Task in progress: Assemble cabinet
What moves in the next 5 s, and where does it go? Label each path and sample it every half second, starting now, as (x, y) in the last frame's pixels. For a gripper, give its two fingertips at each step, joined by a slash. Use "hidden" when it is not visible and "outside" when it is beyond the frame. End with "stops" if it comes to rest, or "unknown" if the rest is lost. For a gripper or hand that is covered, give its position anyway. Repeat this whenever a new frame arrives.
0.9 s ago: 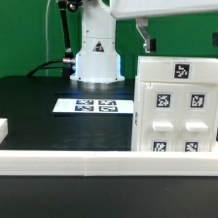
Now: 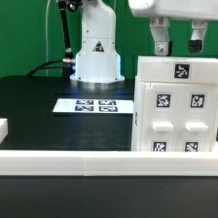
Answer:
gripper: (166, 54)/(191, 52) (181, 54)/(176, 51) (181, 66)/(174, 61) (178, 66)/(175, 62) (175, 66)/(174, 62) (165, 65)/(184, 63) (158, 64)/(192, 65) (159, 63)/(197, 65) (165, 64)/(198, 66) (174, 63)/(190, 67) (181, 63)/(184, 68)

